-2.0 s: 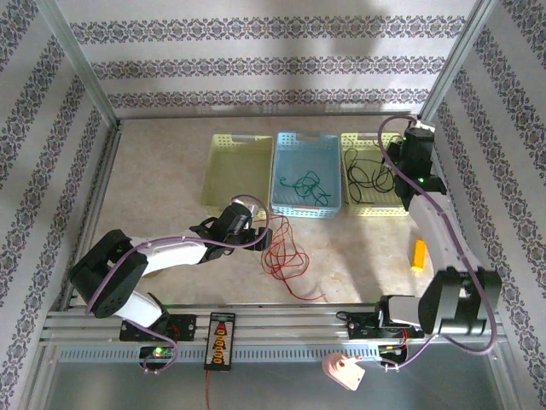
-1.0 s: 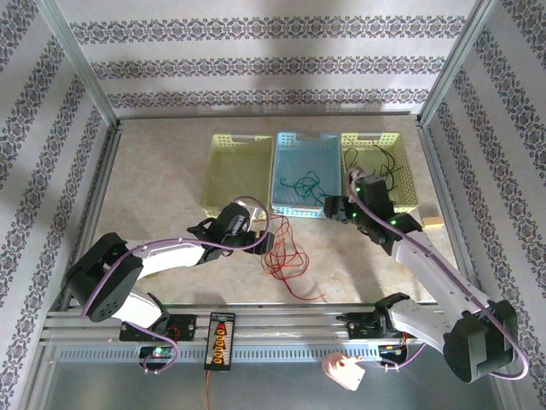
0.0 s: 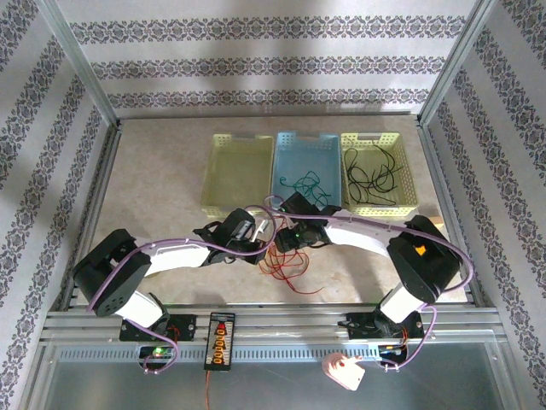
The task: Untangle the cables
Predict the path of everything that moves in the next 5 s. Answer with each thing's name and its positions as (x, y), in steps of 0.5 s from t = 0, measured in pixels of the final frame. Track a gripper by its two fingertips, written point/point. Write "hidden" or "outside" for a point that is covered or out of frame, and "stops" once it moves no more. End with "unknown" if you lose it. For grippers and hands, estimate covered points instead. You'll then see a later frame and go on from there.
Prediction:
red cable: (287, 261) (265, 243) (251, 210) (237, 176) (231, 166) (235, 182) stops
red cable: (281, 249) (270, 242) (271, 241) (272, 241) (273, 241) (273, 241) (273, 241) (274, 241) (276, 241) stops
robot's left gripper: (265, 251)/(265, 251) (252, 226)/(252, 226) (230, 191)/(230, 191) (218, 137)/(218, 137) (221, 150)/(222, 150) (211, 164)/(236, 163) (238, 234)/(260, 245) (263, 241)/(279, 256) (269, 243)/(282, 256) (271, 247)/(276, 252) (272, 240)/(278, 246)
robot's right gripper: (281, 244)/(296, 239) (285, 241)/(300, 236) (290, 240)/(305, 237) (292, 238)/(307, 234) (297, 228)/(312, 223) (297, 230)/(312, 225) (297, 234)/(312, 230) (299, 234)/(314, 230) (312, 232)/(328, 231) (311, 233)/(327, 231) (298, 234)/(313, 232)

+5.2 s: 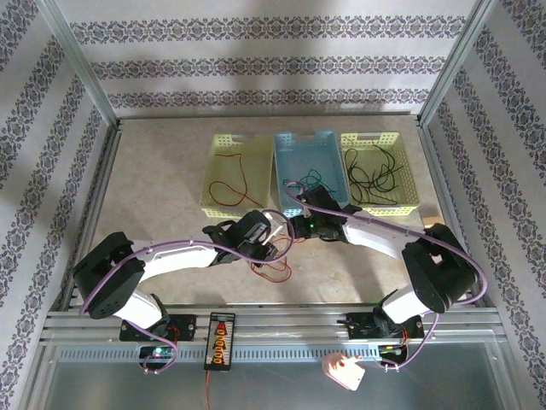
red cable: (278, 238) (285, 216) (290, 196) (286, 179) (240, 188) stops
red cable: (276, 258) (277, 257) (277, 255) (276, 255) (276, 255) (276, 255) (276, 256) (276, 258) (272, 261) (261, 229) (249, 197)
robot's left gripper: (266, 245)/(273, 251) (260, 250)/(267, 256) (261, 253)/(268, 259) (248, 222)/(262, 230) (211, 218)/(230, 220) (238, 243)/(260, 255) (264, 249)/(280, 273) (276, 258)/(281, 271) (279, 257)/(279, 257) (252, 190)/(252, 190) (237, 163)/(242, 163)
robot's right gripper: (292, 229)/(305, 227) (296, 226)/(296, 226) (324, 191)/(324, 191) (311, 171)/(311, 171) (256, 158)/(269, 157) (289, 181)/(305, 181) (313, 191)/(329, 194) (317, 191)/(332, 195) (320, 191)/(336, 196) (323, 192)/(338, 196) (325, 193)/(340, 198)

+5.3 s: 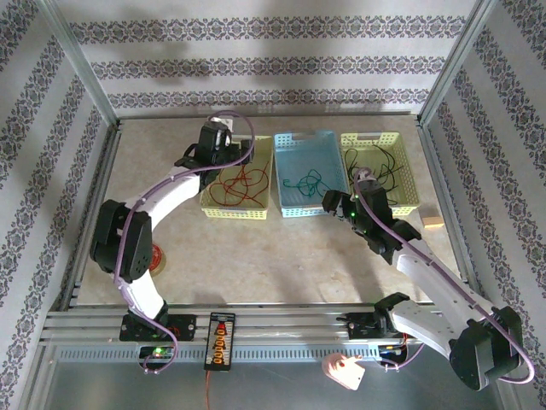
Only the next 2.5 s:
yellow plastic basket: (378, 173) (378, 173) (378, 173) (378, 173) (377, 167) (379, 161)
black cable: (371, 176) (371, 176) (371, 176) (371, 176) (372, 170) (373, 164)
robot's left gripper: (221, 144)/(247, 145) (201, 166)/(229, 165) (137, 216)/(168, 202) (126, 223)/(157, 210) (142, 212)/(172, 205) (154, 197)/(184, 194)
robot's right gripper: (328, 196)/(343, 201) (334, 200)/(349, 206) (373, 215)/(395, 226) (373, 216)/(405, 224) (353, 197)/(384, 196) (358, 184)/(387, 184)

